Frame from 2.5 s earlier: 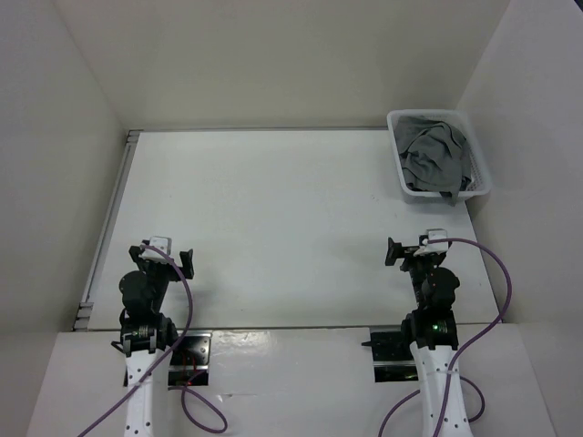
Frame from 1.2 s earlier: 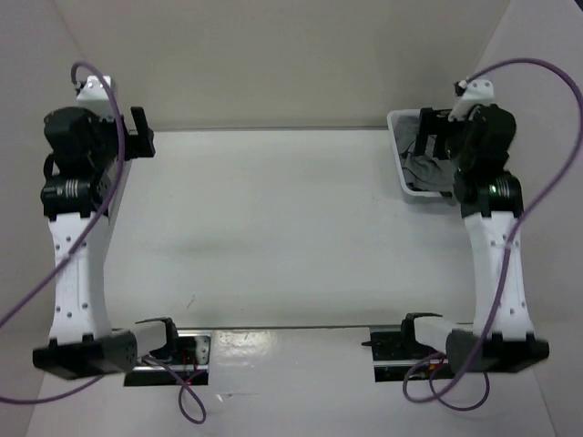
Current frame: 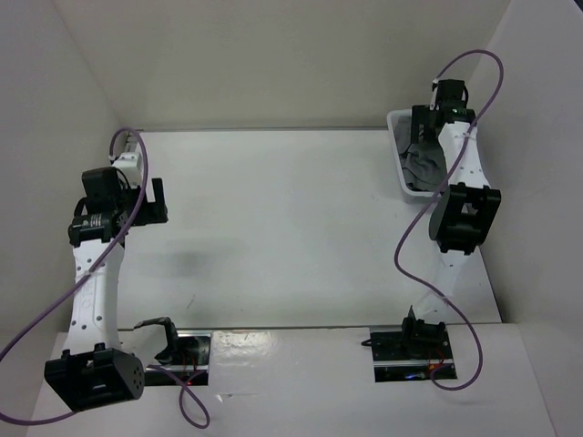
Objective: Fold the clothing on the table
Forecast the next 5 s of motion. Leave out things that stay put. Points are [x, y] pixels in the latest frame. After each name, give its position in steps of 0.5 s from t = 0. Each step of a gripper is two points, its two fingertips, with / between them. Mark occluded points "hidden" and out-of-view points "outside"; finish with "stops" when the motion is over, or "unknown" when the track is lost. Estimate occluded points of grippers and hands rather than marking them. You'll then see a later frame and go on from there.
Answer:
grey pleated skirt: [434, 155] [433, 148] [411, 151] [289, 198] [270, 237] [260, 256] [259, 255] [297, 156] [295, 159] [271, 221] [271, 221]
robot's left gripper: [131, 211]/[165, 209] [131, 213]/[165, 211] [132, 216]/[166, 215] [134, 217]/[168, 218] [124, 219]/[159, 218] [119, 220]/[154, 218] [119, 220]/[154, 218] [120, 220]/[155, 218] [120, 220]/[155, 218] [122, 219]/[157, 218] [115, 222]/[151, 219]
robot's right gripper: [419, 141]/[449, 141] [428, 148]/[428, 148] [428, 89]/[428, 89] [340, 168]/[364, 147] [311, 221]/[330, 202] [305, 245]/[320, 229] [307, 229]/[307, 229] [323, 102]/[323, 102] [264, 248]/[272, 219] [283, 227]/[296, 200] [281, 267]/[287, 236]

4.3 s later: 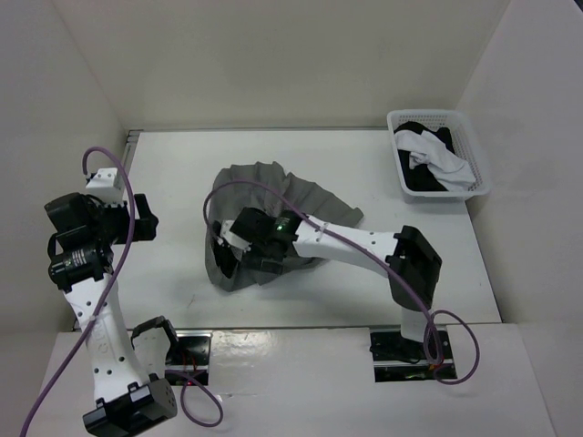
grey pleated skirt: [271, 221] [271, 221] [271, 221] [271, 221] [271, 221] [271, 221] [271, 221] [271, 221] [271, 221] [275, 215] [281, 204]
robot's left gripper: [121, 220]/[156, 218] [122, 220]/[157, 218] [108, 225]/[144, 219] [97, 229]/[134, 220] [91, 232]/[129, 222] [90, 233]/[127, 222] [90, 233]/[127, 222] [90, 233]/[127, 222] [90, 233]/[127, 222] [94, 230]/[131, 221] [117, 221]/[152, 221]
robot's right gripper: [275, 261]/[281, 231] [280, 239]/[293, 211] [278, 268]/[281, 237] [263, 265]/[259, 236] [261, 274]/[252, 246] [260, 280]/[250, 256] [255, 277]/[246, 255] [255, 275]/[248, 260] [253, 268]/[252, 267] [245, 231]/[245, 231] [288, 165]/[288, 165]

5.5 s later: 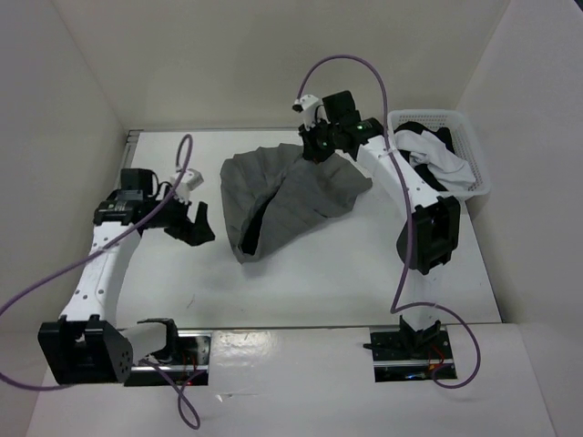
grey pleated skirt: [286, 194] [297, 185] [296, 185] [296, 185] [296, 184] [298, 183] [309, 177] [335, 181] [346, 187] stops
robot's left gripper: [192, 224]/[214, 236] [228, 231]/[244, 250] [269, 236]/[284, 258] [286, 238]/[305, 260] [280, 236]/[298, 253] [290, 237]/[295, 242] [247, 176]/[254, 181] [221, 164]/[233, 172] [243, 211]/[259, 223] [275, 177]/[284, 186] [288, 176]/[299, 185]
robot's right gripper: [305, 156]/[305, 156] [321, 142]/[321, 142] [320, 142]/[320, 142] [324, 142]/[324, 142] [327, 148]/[327, 148] [333, 146]/[333, 146] [355, 134]/[355, 134] [365, 131]/[365, 131] [363, 146]/[363, 146] [363, 159]/[363, 159] [363, 160]/[363, 160]

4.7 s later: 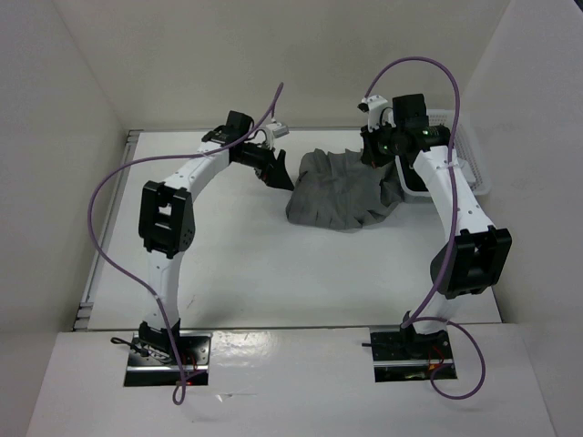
grey pleated skirt: [344, 190] [344, 190] [345, 192] [345, 192] [345, 193] [345, 194] [343, 187] [337, 185] [325, 203] [306, 230] [279, 257]
robot's left gripper: [284, 178]/[293, 188] [292, 161]/[303, 171] [308, 178]/[318, 189] [298, 178]/[310, 188] [303, 183]/[313, 192] [308, 189]/[309, 190] [309, 182]/[309, 182] [295, 139]/[295, 139] [255, 168]/[255, 168] [214, 188]/[214, 188] [203, 198]/[203, 198]
robot's right gripper: [363, 160]/[363, 160] [364, 160]/[364, 160] [369, 159]/[369, 159] [370, 161]/[370, 161] [370, 161]/[370, 161] [370, 161]/[370, 161] [371, 161]/[371, 161] [380, 147]/[380, 147] [397, 150]/[397, 150] [391, 188]/[391, 188] [395, 191]/[395, 191]

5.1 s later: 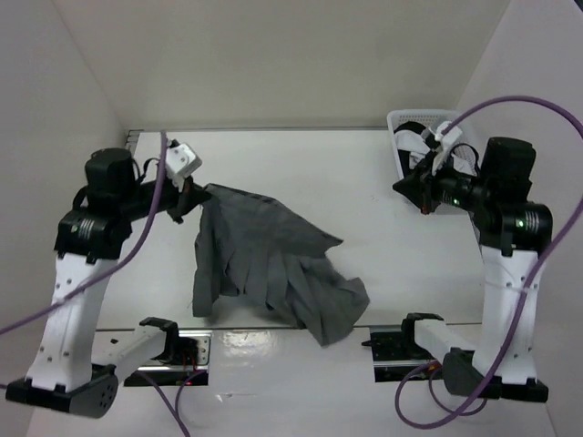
grey pleated skirt: [271, 262] [256, 260] [257, 259] [257, 260] [257, 260] [256, 259] [257, 233] [269, 205] [286, 232] [287, 248] [288, 241]
robot's left gripper: [211, 192]/[211, 192] [229, 186]/[229, 186] [221, 192]/[221, 192] [216, 195]/[216, 195] [211, 199]/[211, 199] [212, 199]/[212, 199] [203, 163]/[203, 163] [197, 175]/[197, 175] [204, 196]/[204, 196] [231, 189]/[231, 189] [229, 168]/[243, 177]
robot's right gripper: [394, 183]/[394, 183] [349, 185]/[349, 185] [310, 206]/[320, 198] [295, 207]/[308, 200] [286, 211]/[296, 205] [293, 206]/[293, 206] [294, 162]/[294, 162] [325, 154]/[325, 154] [358, 164]/[358, 164] [331, 178]/[331, 178] [321, 169]/[330, 164]

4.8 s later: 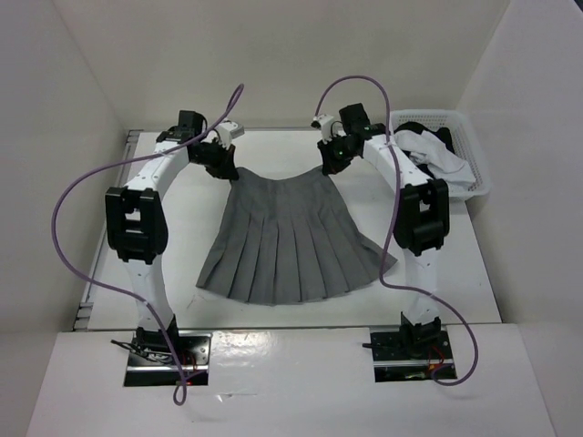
robot's left gripper: [237, 177]/[238, 178] [207, 149]/[231, 158] [159, 165]/[191, 173] [137, 219]/[168, 219] [163, 216]/[186, 215] [204, 184]/[225, 186] [213, 185]/[231, 187] [222, 178]/[236, 181] [230, 185]/[234, 186] stops
robot's right gripper: [325, 172]/[325, 172] [325, 144]/[351, 135] [355, 158]/[387, 148] [346, 207]/[373, 198] [350, 206]/[377, 195] [337, 191]/[359, 183] [336, 182]/[358, 174] [336, 182]/[357, 175] [333, 182]/[353, 175] [330, 180]/[342, 176] [328, 182]/[340, 179]

